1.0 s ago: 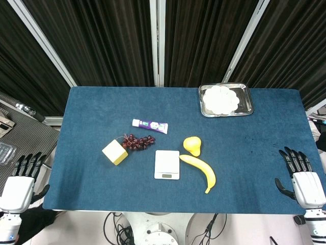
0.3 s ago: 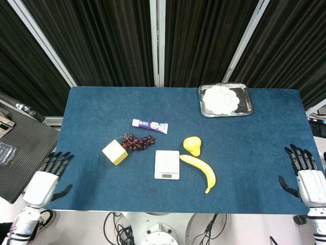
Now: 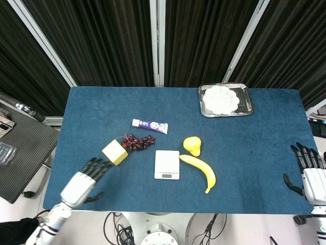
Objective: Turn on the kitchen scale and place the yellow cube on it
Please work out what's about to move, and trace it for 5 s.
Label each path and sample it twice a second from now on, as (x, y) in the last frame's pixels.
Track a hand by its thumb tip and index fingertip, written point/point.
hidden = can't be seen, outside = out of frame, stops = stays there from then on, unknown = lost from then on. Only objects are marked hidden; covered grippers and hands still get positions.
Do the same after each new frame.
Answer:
left robot hand: (103, 192)/(113, 163) (134, 201)/(150, 178) (143, 197)/(157, 177) (148, 194)/(162, 175) (149, 193)/(162, 173) (149, 193)/(162, 173) (150, 193)/(162, 174) (150, 193)/(162, 174) (145, 188)/(158, 166) (122, 165)/(125, 137) (120, 167)/(120, 138)
right robot hand: (284, 174)/(291, 145) (292, 174)/(301, 145) (296, 174)/(306, 145) (297, 174)/(307, 145) (299, 174)/(309, 145) (299, 174)/(310, 145) (298, 175)/(309, 146) (299, 175)/(310, 146) (298, 176)/(308, 147) stops

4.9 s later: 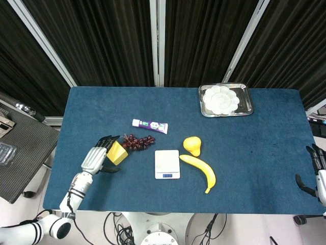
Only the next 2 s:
yellow cube: (115, 152) (116, 153) (144, 157) (164, 160) (167, 161)
left robot hand: (120, 169)/(120, 136) (120, 161)/(122, 143) (148, 165)/(151, 147) (167, 168)/(171, 150) (171, 169)/(176, 148)

